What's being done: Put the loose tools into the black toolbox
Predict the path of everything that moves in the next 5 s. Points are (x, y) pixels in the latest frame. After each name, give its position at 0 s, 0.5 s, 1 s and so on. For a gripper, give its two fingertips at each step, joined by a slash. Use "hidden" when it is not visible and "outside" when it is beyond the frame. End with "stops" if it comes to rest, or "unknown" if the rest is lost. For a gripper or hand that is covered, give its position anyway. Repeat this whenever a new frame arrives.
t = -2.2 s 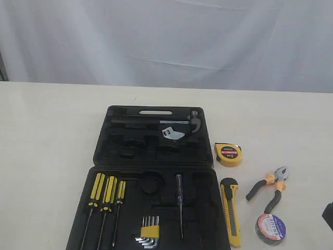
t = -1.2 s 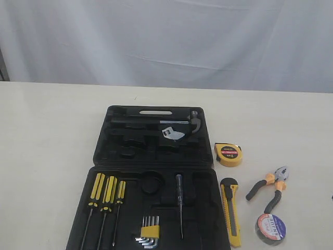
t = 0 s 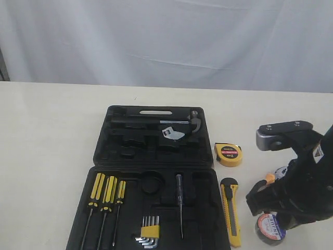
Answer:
roll of electrical tape: (271, 229) (271, 229) (271, 229) (271, 229) (271, 229) (271, 229) (271, 229) (271, 229) (273, 231) (267, 230) (223, 209)
black robot gripper: (279, 227)/(285, 229) (274, 225)/(295, 225) (269, 224)/(304, 221) (257, 224)/(296, 221) (257, 222)/(294, 220) (258, 220)/(294, 219) (257, 228)/(291, 226) (257, 234)/(290, 232) (259, 237)/(291, 236) (254, 237)/(283, 235) (210, 216)/(238, 213)

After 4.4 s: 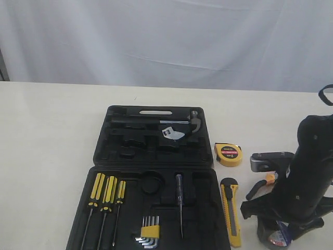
roll of electrical tape: (276, 234) (232, 213) (187, 193) (152, 177) (151, 180) (151, 182) stops
black robot gripper: (263, 241)/(292, 240) (219, 220)/(247, 218) (175, 200)/(202, 196) (139, 184)/(165, 179) (139, 186)/(165, 182) (139, 187)/(165, 183) (138, 187)/(165, 183) (134, 183)/(167, 178) (133, 173)/(165, 168) (150, 168)/(155, 168) (151, 187)/(155, 187)

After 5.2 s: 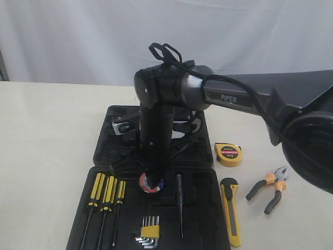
black robot gripper: (150, 187)/(155, 187) (148, 187)/(152, 187) (146, 173)/(150, 173) (154, 165)/(159, 165) (163, 156)/(168, 156) (213, 154)/(218, 154) (258, 183)/(262, 184) (263, 199)/(267, 199) (251, 196)/(259, 195) (228, 196)/(246, 192) (225, 196)/(244, 192)

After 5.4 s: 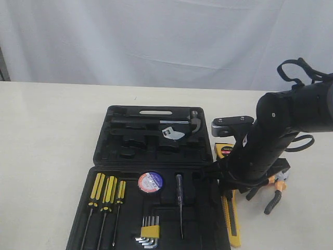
yellow utility knife: (231, 211) (232, 212) (234, 212) (234, 206) (219, 203) (206, 208) (205, 208) (205, 209) (208, 208) (211, 207) (211, 207)
black robot gripper: (223, 196)/(242, 192) (222, 201)/(243, 197) (221, 204)/(241, 201) (223, 195)/(238, 194) (210, 188)/(225, 189) (198, 193)/(213, 194) (196, 194)/(211, 195) (195, 196)/(210, 197) (189, 196)/(217, 197) (198, 195)/(215, 195) (209, 201)/(213, 201)

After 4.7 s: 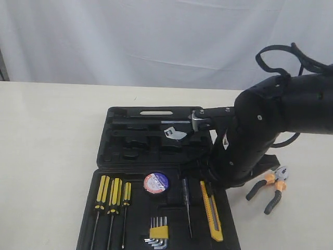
black robot gripper: (207, 194)/(212, 194) (209, 206)/(214, 206) (206, 214)/(211, 214) (202, 199)/(206, 199) (209, 191)/(214, 191) (229, 174)/(233, 175) (252, 134)/(256, 134) (237, 138)/(244, 138) (226, 138)/(247, 137) (219, 143)/(243, 143) (216, 145)/(244, 144)

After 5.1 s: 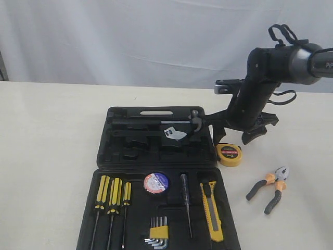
yellow tape measure: (228, 155) (228, 155) (229, 152) (231, 148) (216, 140) (194, 137) (198, 146) (198, 148) stops
black robot gripper: (215, 145)/(245, 144) (217, 152)/(245, 151) (218, 152)/(245, 151) (219, 150)/(245, 147) (204, 142)/(229, 140) (182, 138)/(207, 136) (186, 147)/(211, 144) (185, 148)/(212, 146) (184, 148)/(212, 146) (184, 143)/(209, 142) (191, 131)/(196, 131)

